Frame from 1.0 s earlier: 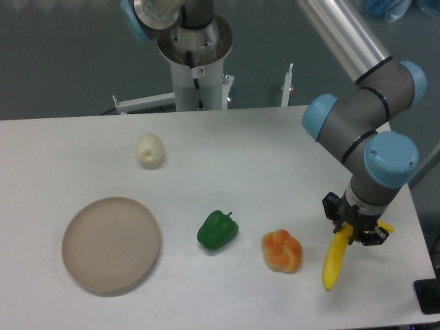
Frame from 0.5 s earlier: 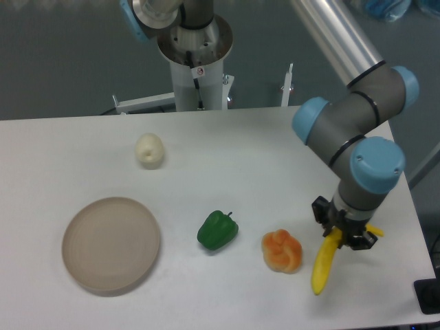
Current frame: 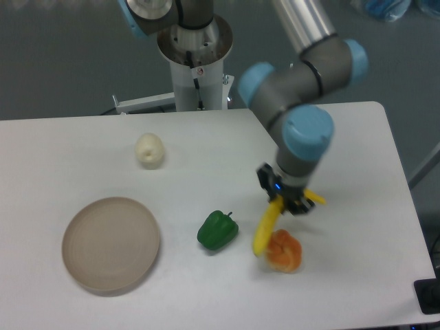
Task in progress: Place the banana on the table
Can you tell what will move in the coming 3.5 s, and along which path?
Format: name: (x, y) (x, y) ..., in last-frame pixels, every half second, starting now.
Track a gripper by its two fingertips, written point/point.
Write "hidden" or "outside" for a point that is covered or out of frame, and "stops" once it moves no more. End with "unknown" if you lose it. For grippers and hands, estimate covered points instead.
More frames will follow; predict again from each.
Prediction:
yellow banana: (278, 212) (246, 194) (215, 176) (199, 177) (202, 183) stops
gripper: (281, 211)/(280, 210) (250, 172)/(249, 171) (218, 170)/(215, 166) (200, 172)/(195, 165) (206, 185)/(193, 164) (234, 201)/(211, 174) (332, 231)/(299, 207) (355, 248)/(322, 221)

